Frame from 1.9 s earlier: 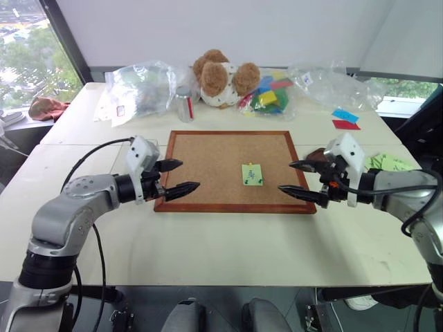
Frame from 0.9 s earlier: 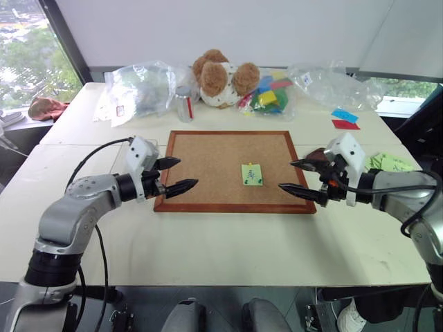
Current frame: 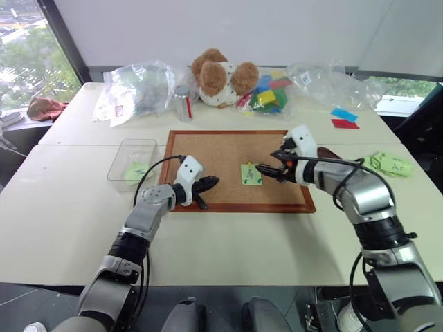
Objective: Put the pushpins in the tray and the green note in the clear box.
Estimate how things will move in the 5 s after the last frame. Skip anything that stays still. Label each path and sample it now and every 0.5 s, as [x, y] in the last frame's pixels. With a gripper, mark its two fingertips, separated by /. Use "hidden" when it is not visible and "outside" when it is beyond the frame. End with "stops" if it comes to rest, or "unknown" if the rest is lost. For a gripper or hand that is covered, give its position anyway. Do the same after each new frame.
yellow pushpin: [249, 164] [246, 163] [245, 163] [257, 155] [307, 137] [313, 152] [312, 152] hidden hidden hidden [311, 152]
right gripper: [270, 154]/[255, 166] [249, 158]/[242, 163] [244, 163]/[241, 165] [257, 154]/[255, 156] [307, 135]/[305, 137] [314, 150]/[311, 153] [318, 148]/[309, 154] [313, 143]/[296, 151] [288, 154]/[269, 164] [272, 167]/[261, 172] [255, 179]/[253, 181]

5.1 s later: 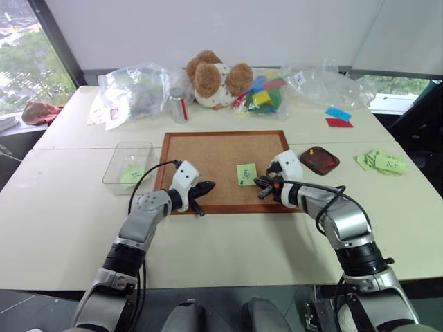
green pushpin: [255, 181] [273, 156] [327, 147] [325, 156] [324, 160] hidden [325, 160] [325, 160] [325, 160] [325, 161] hidden
green pushpin: [242, 182] [242, 184] [242, 184] [242, 184] [242, 184] [242, 184] [243, 184] [242, 185] [243, 183] [250, 162] [255, 161]
green paper note: [247, 174] [248, 176] [248, 176] [248, 176] [248, 176] [248, 176] [248, 176] [248, 176] [250, 176] [257, 154] [260, 151]
left gripper: [213, 183]/[215, 185] [213, 184]/[215, 185] [213, 185]/[216, 186] [213, 185]/[215, 187] [213, 185]/[215, 187] [213, 185]/[216, 187] [215, 185]/[217, 187] [214, 185]/[217, 187] [215, 186]/[217, 187] [217, 186]/[222, 191] [219, 156]/[237, 161]
right gripper: [255, 179]/[253, 181] [272, 154]/[270, 156] [328, 145]/[326, 147] [326, 154]/[321, 155] [329, 151]/[314, 156] [278, 150]/[267, 156] [240, 175]/[231, 185] [244, 178]/[235, 186] [242, 182]/[240, 183] [249, 160]/[247, 163] [254, 160]/[252, 163]

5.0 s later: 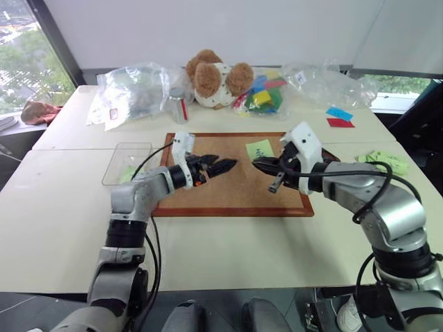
green pushpin: [255, 161] [241, 160] [238, 162] [246, 150] [280, 137] [323, 151] [318, 156] hidden hidden hidden hidden
green paper note: [260, 151] [248, 151] [242, 147] [233, 149] [226, 148] [222, 144] [219, 142] [216, 138] [166, 121] [123, 136] [127, 154]
left gripper: [219, 156]/[237, 161] [254, 137]/[262, 141] [254, 144]/[257, 146] [244, 146]/[246, 148] [236, 146]/[238, 147] [231, 141]/[234, 142] [229, 138]/[231, 140] [226, 134]/[229, 136] [177, 119]/[180, 119] [132, 129]/[136, 129] [140, 127]/[144, 129]
right gripper: [254, 160]/[252, 163] [240, 160]/[238, 162] [237, 161]/[235, 163] [245, 149]/[243, 152] [279, 136]/[277, 138] [324, 150]/[321, 152] [317, 151]/[309, 155] [305, 135]/[291, 146] [257, 146]/[250, 169] [244, 160]/[241, 187] [248, 158]/[243, 184]

